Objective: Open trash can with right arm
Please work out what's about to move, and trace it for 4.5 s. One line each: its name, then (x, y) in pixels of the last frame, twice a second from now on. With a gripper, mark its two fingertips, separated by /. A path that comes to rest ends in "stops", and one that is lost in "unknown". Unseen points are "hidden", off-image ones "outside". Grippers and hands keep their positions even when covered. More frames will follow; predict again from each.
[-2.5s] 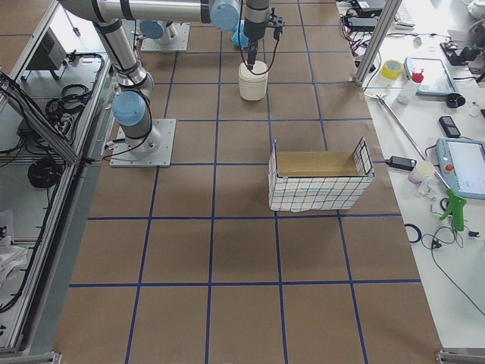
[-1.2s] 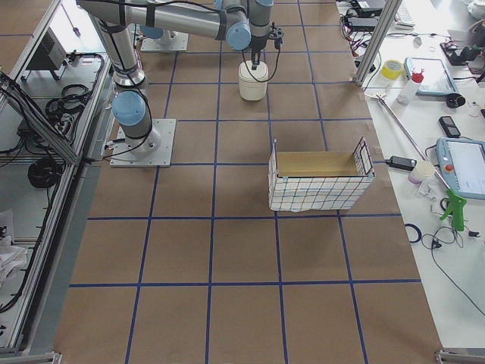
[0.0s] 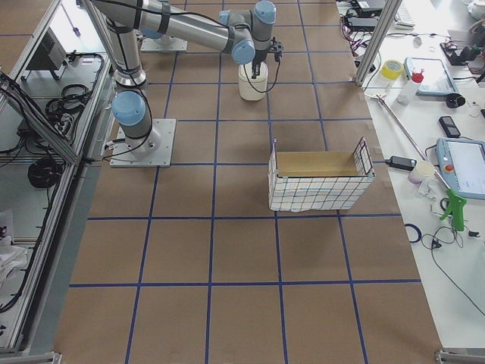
black robot gripper: (254, 78)/(255, 77) (255, 75)/(256, 74) (258, 71)/(258, 70) (257, 69)/(257, 68) (254, 68)/(254, 67) (252, 67)/(252, 65) stops

